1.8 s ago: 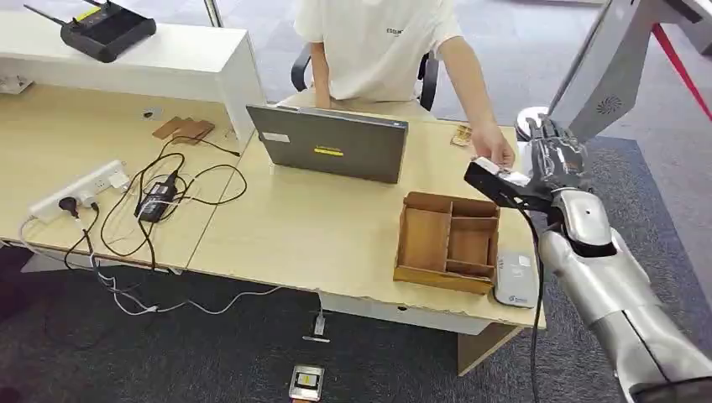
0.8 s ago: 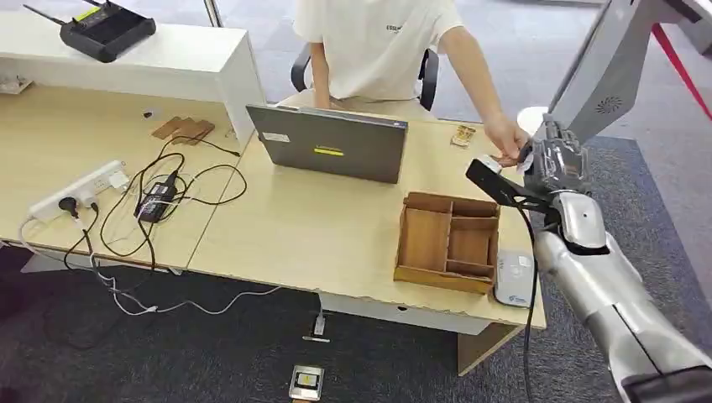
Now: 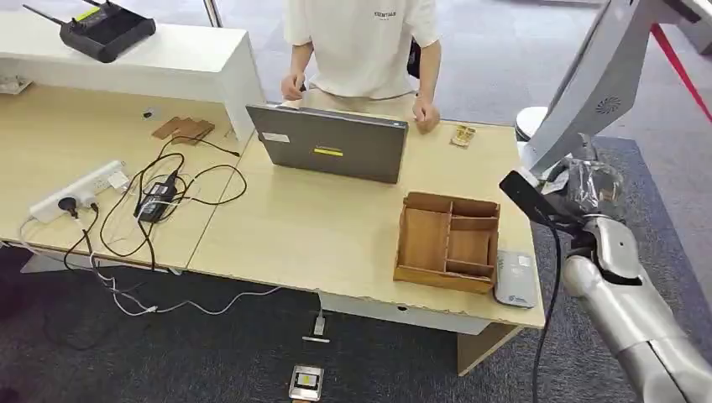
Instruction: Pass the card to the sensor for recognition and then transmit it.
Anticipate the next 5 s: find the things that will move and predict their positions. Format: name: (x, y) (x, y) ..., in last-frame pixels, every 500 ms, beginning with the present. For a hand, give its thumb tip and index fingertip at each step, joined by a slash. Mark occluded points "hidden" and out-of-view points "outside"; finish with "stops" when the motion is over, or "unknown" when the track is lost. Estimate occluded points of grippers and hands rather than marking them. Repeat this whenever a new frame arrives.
white card: (554, 181) (579, 216) (562, 258) (542, 274) (530, 274) (532, 281) (536, 279) (548, 247) (567, 193) (533, 156) (501, 126)
robot hand: (546, 188)/(551, 176) (572, 224)/(574, 210) (556, 265)/(557, 251) (538, 281)/(538, 267) (527, 282)/(525, 269) (529, 289)/(526, 277) (532, 287)/(529, 273) (544, 254)/(541, 241) (561, 201)/(556, 185) (529, 165)/(523, 150) (502, 143)/(497, 124)
human hand on the right: (418, 120)/(423, 128) (416, 122)/(421, 130) (416, 122)/(421, 130) (416, 123)/(421, 131) (416, 125)/(421, 133) (415, 127)/(421, 135) (414, 129)/(421, 136) (419, 131)/(425, 138) (440, 144)/(449, 149) (457, 135)/(473, 132) (466, 127)/(488, 119)
human hand on the left: (300, 88)/(296, 98) (284, 98)/(273, 107) stops

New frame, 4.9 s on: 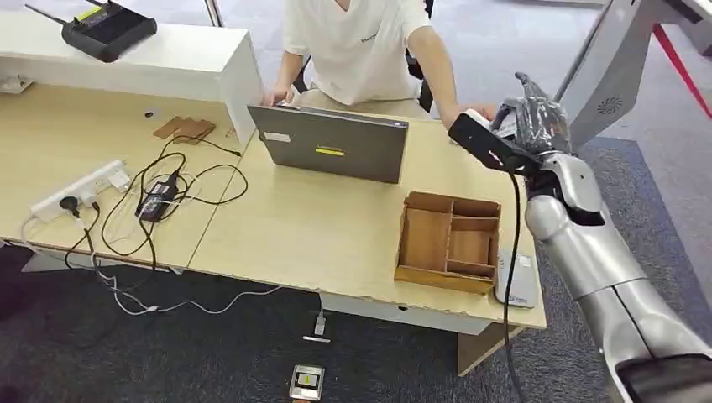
white card: (506, 126) (480, 129) (454, 132) (428, 136) stops
robot hand: (504, 137)/(496, 121) (494, 165)/(500, 135) (483, 193)/(504, 149) (473, 222)/(507, 163) (464, 240)/(491, 184) (457, 256)/(476, 201) (443, 268)/(456, 215) (456, 279)/(471, 230) (468, 284)/(481, 238) (473, 279)/(486, 236) (473, 277)/(484, 234)
human hand on the right: (469, 128)/(493, 118) (452, 124)/(470, 121) (435, 121)/(448, 124) (417, 117)/(425, 127) (414, 116)/(423, 124) stops

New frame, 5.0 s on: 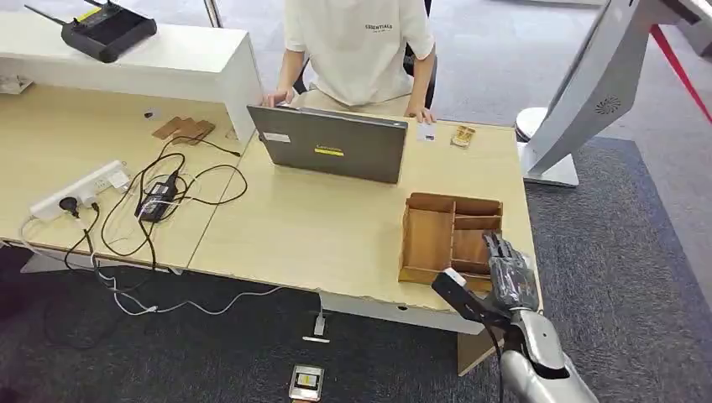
robot hand: (473, 277)/(484, 234) (477, 278)/(486, 245) (481, 279)/(489, 257) (484, 279)/(492, 263) (486, 276)/(500, 245) (488, 273)/(508, 227) (505, 266)/(528, 215) (526, 258)/(550, 204) (522, 262)/(543, 210) (501, 274)/(516, 227) (482, 279)/(495, 233)

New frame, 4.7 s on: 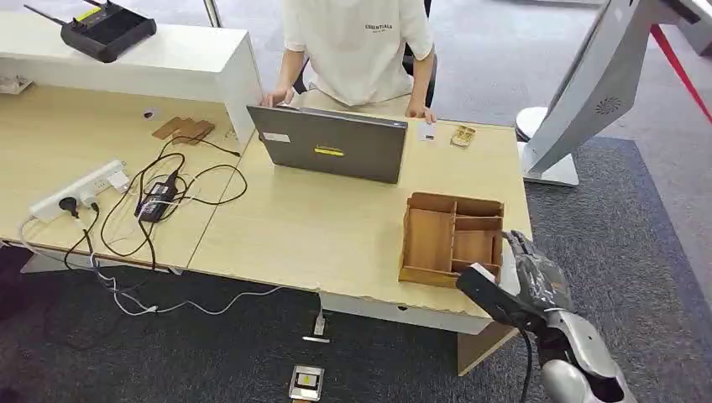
yellow patterned card: hidden hidden hidden hidden hidden hidden hidden (477, 268) (495, 249) (525, 217) (518, 182)
robot hand: (493, 278)/(505, 234) (476, 279)/(488, 233) (463, 279)/(476, 233) (470, 280)/(484, 234) (473, 281)/(488, 235) (471, 279)/(484, 236) (471, 278)/(480, 242) (473, 277)/(480, 255) (491, 257)/(496, 242) (520, 225)/(522, 208) (515, 190)/(516, 173)
human hand on the right: (412, 116)/(427, 122) (412, 116)/(427, 122) (412, 116)/(427, 122) (412, 116)/(427, 122) (412, 116)/(427, 122) (412, 116)/(427, 122) (412, 116)/(427, 122) (412, 116)/(427, 122) (414, 110)/(429, 118) (419, 100)/(431, 112) (429, 111)/(444, 117)

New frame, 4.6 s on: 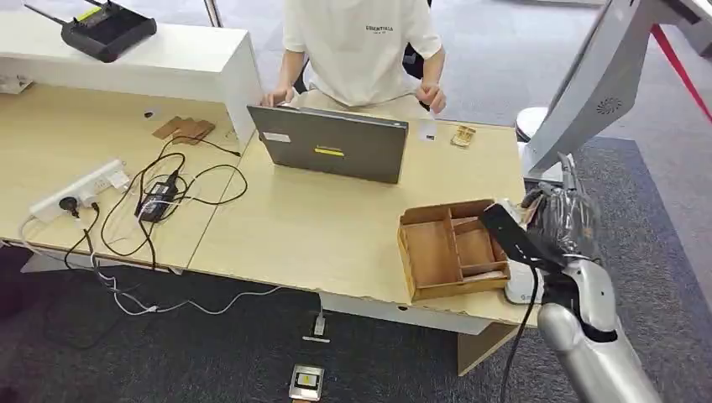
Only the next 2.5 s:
yellow patterned card: (531, 210) (515, 175) (499, 139) (481, 122) hidden (446, 120)
robot hand: (526, 218)/(527, 201) (512, 183)/(513, 166) (497, 147)/(498, 131) (483, 131)/(482, 117) (476, 129)/(489, 93) (531, 118)/(566, 64)
human hand on the right: (419, 98)/(432, 110) (431, 114)/(447, 119) (443, 131)/(462, 127) (457, 129)/(474, 123) (435, 112)/(452, 117) (440, 111)/(451, 114)

